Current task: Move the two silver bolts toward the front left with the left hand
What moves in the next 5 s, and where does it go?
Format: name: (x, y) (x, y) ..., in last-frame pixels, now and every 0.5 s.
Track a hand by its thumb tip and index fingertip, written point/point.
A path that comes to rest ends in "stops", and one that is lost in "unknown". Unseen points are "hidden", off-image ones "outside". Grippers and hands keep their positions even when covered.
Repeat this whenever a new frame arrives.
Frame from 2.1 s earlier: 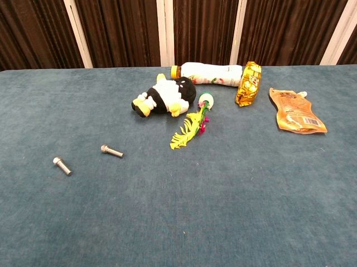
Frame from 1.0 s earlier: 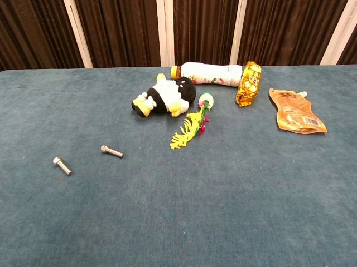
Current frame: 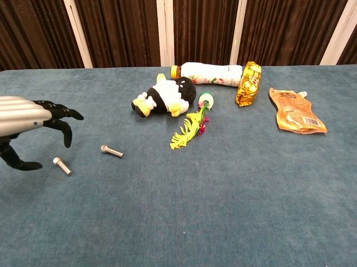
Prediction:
silver bolt: (62, 166) (62, 166) (62, 166) (62, 166) (60, 167) (57, 167) (53, 165) (51, 163) (55, 169) (51, 177) (46, 184)
left robot hand: (41, 166)/(68, 146) (53, 172)/(71, 157) (58, 175)/(72, 164) (61, 178)/(69, 170) (64, 178)/(68, 172) (63, 177)/(65, 172) (58, 173)/(60, 168) (54, 167)/(56, 163) (56, 168)/(57, 163) (50, 176)/(50, 171) (43, 182)/(46, 177)

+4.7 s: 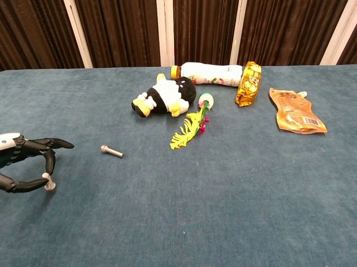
left robot hand: (47, 180)/(49, 175) (41, 183)/(44, 178) (31, 171)/(42, 161) (22, 152)/(38, 138) (40, 132)/(61, 115) (81, 137)/(101, 121) (106, 151)/(122, 137) (113, 160)/(126, 148) (112, 162)/(123, 151) (112, 163)/(119, 154) (114, 162)/(117, 158)

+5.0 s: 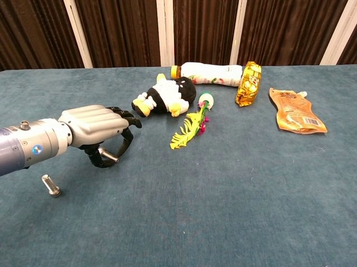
silver bolt: (108, 155) (108, 155) (108, 155) (108, 150) (115, 142) (112, 136) (114, 141) (108, 146) (106, 155) (99, 162) (94, 166)
left robot hand: (114, 162)/(117, 158) (114, 164)/(117, 159) (115, 163)/(117, 159) (115, 157)/(116, 153) (122, 145)/(122, 139) (117, 134)/(115, 129) (118, 138)/(116, 132) (112, 144)/(109, 138) (109, 153)/(108, 147) (102, 160)/(100, 154) (98, 165)/(95, 158)

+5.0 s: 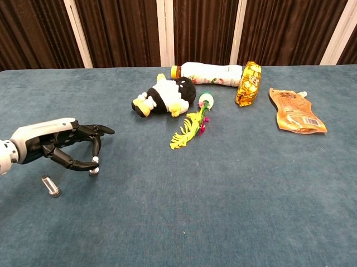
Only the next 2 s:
left robot hand: (98, 165)/(95, 158) (88, 165)/(91, 155) (77, 151)/(88, 131) (69, 128)/(88, 98) outside

